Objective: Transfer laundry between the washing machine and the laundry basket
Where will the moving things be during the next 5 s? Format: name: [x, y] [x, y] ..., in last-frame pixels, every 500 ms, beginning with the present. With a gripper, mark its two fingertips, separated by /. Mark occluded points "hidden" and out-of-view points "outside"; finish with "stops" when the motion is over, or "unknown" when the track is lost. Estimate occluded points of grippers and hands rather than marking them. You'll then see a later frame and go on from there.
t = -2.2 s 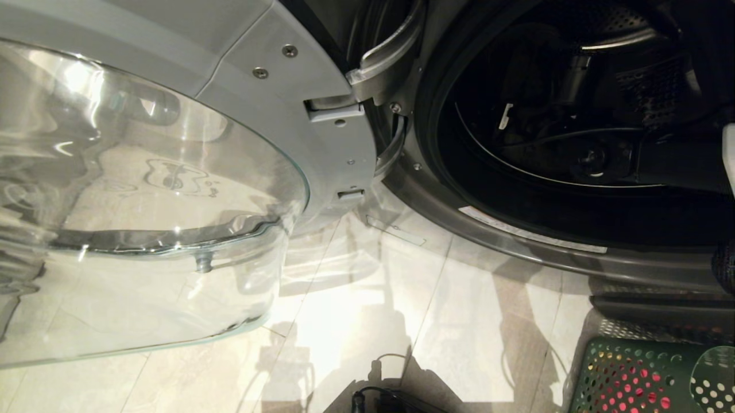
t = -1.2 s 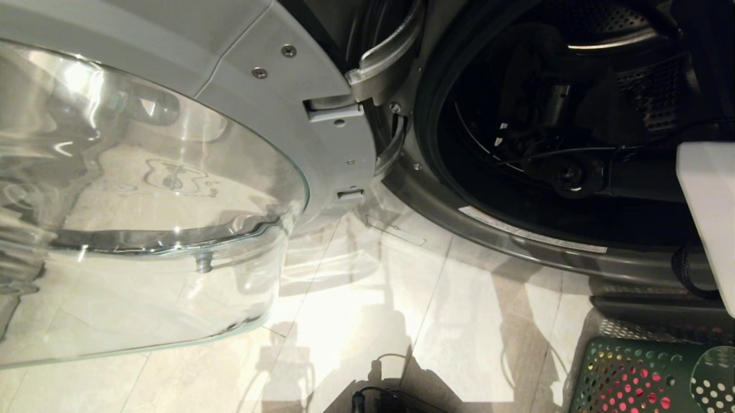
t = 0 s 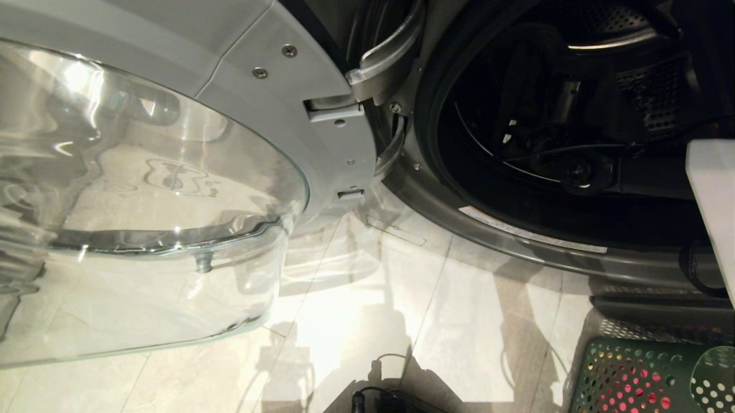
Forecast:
grey denim garment: [526, 101] [528, 100] [530, 99] [532, 99] [534, 99] stops
robot's right gripper: [530, 125]/[532, 126] [531, 123]/[533, 123] [537, 114]/[553, 118] [547, 109]/[588, 118] [554, 111]/[604, 122] [555, 108]/[608, 122] [557, 112]/[611, 125] [563, 107]/[620, 119] [573, 101]/[633, 113] [580, 100]/[641, 109] [574, 118]/[631, 128]

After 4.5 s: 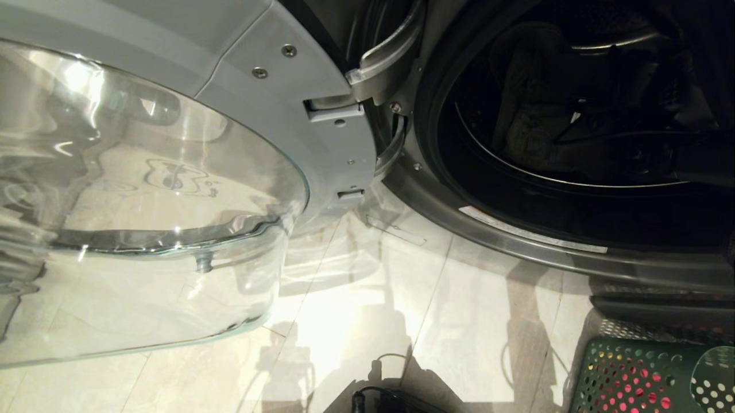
grey denim garment: [541, 99] [539, 100] [537, 101] [535, 101] [535, 101] [535, 101] [535, 101] [534, 103] [532, 106] [529, 107] [526, 108]
robot's right gripper: [580, 99]/[641, 109] [575, 117]/[632, 126] [564, 127]/[617, 139] [565, 126]/[605, 136] [587, 125]/[590, 125] [587, 122]/[590, 123] [587, 122]/[590, 123] [583, 122]/[586, 123] [568, 125]/[571, 125] [552, 125]/[555, 126] [535, 137]/[538, 137]

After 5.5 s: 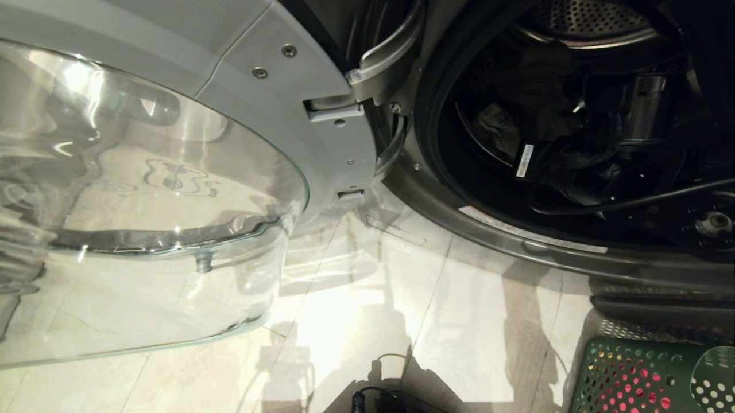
grey denim garment: [528, 110] [541, 137] [589, 158] [616, 199] [643, 239] [659, 272] [672, 305] [676, 338] [682, 367] [678, 366] [676, 367]
robot's right gripper: [532, 150]/[535, 151] [547, 175]/[550, 175] [636, 194]/[640, 194] outside outside stops

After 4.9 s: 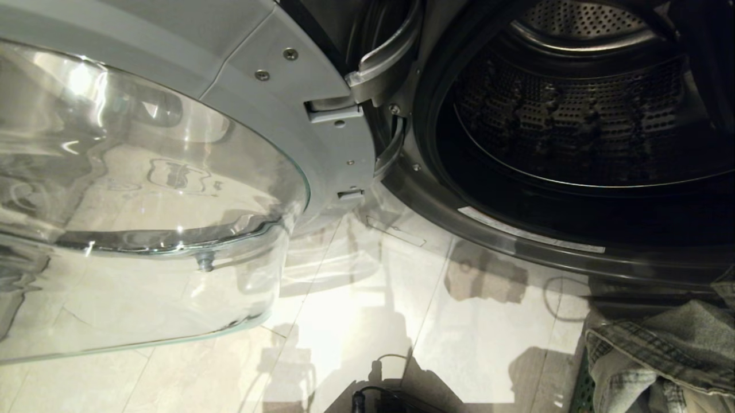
grey denim garment: [675, 365] [678, 379] [677, 380] [673, 378] [678, 387] [681, 394] [680, 394] [672, 391] [676, 388] [668, 385] [655, 369]

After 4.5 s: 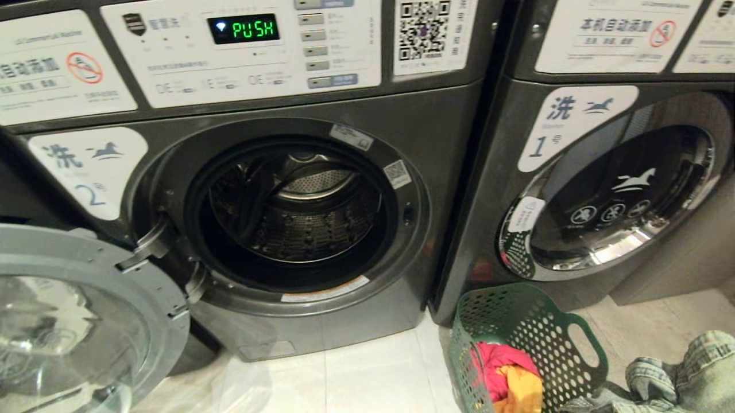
grey denim garment: [668, 387] [656, 370] [643, 353] [584, 356] [524, 359] [498, 367] stops
robot's right gripper: outside outside [719, 308]/[723, 307] [618, 268]/[622, 267] [570, 263]/[583, 260] [550, 269]/[594, 261] [595, 274]/[662, 261] outside/[700, 394] outside outside outside

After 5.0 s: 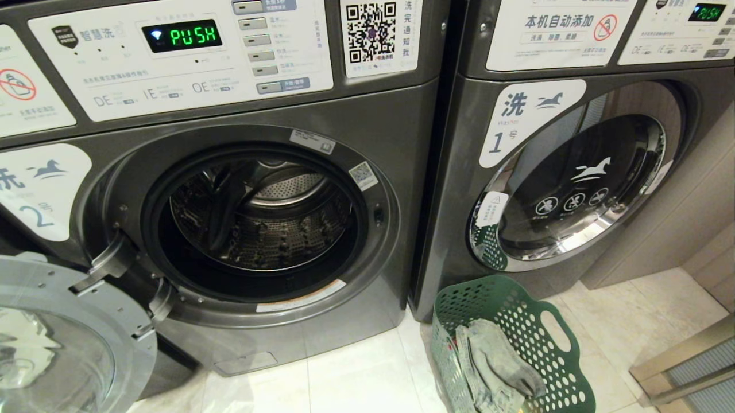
grey denim garment: [497, 369] [496, 372] [494, 377] [493, 386] [497, 389] [527, 398] [559, 406] [557, 397] [555, 389] stops

